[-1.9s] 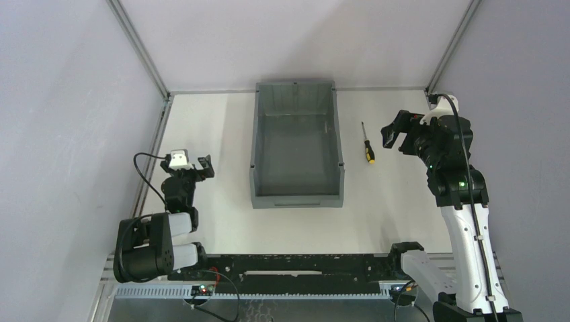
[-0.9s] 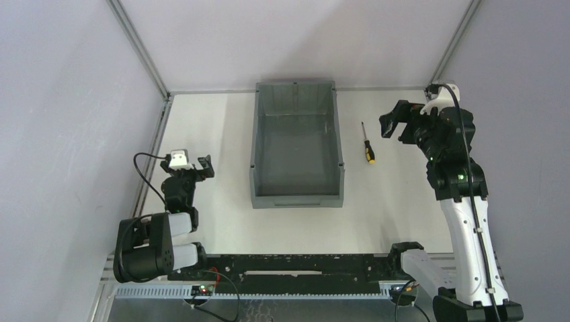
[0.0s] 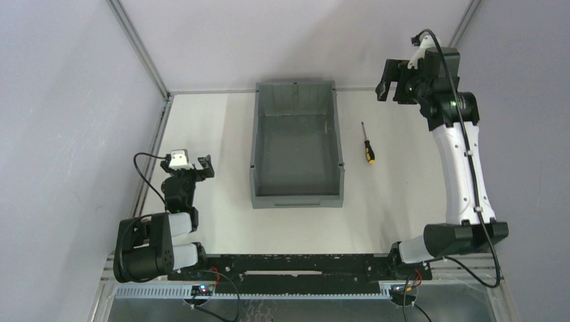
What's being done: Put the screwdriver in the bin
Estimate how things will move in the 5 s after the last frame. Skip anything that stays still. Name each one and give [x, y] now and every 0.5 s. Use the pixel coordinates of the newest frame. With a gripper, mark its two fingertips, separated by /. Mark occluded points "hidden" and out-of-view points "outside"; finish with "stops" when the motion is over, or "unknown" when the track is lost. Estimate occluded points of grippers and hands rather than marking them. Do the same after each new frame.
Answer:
black and yellow screwdriver: [368, 145] [368, 145] [368, 145] [368, 145] [368, 145] [368, 145] [368, 145] [365, 145] [364, 132] [364, 107] [359, 87]
right gripper: [380, 101]/[397, 102] [371, 110]/[389, 111] [366, 133]/[388, 136] [364, 139]/[384, 142] [363, 149]/[380, 149] [363, 152]/[377, 152] [366, 154]/[375, 153] [363, 154]/[371, 152] [361, 137]/[369, 139] [360, 111]/[367, 117] [353, 90]/[361, 97]

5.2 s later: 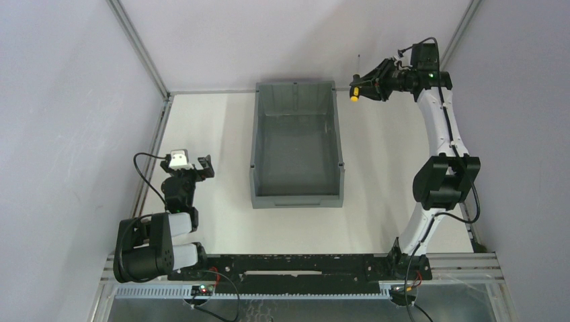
black and yellow screwdriver: [356, 80] [336, 79] [316, 103] [300, 125] [296, 139] [297, 145] [297, 150] stops
right gripper: [351, 84]/[359, 91] [330, 84]/[339, 91] [312, 110]/[319, 113] [295, 131]/[303, 134] [291, 147]/[300, 148] [292, 155]/[301, 155] [291, 159]/[302, 159] [288, 157]/[307, 157] [284, 140]/[311, 141] [293, 115]/[318, 115] [326, 107]/[345, 108]

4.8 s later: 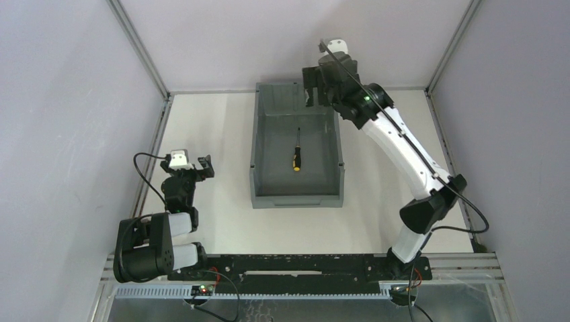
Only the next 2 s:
right gripper: [308, 107]/[328, 106] [347, 108]/[365, 110] [373, 136]/[390, 140] [372, 155]/[389, 158] [370, 165]/[387, 168]

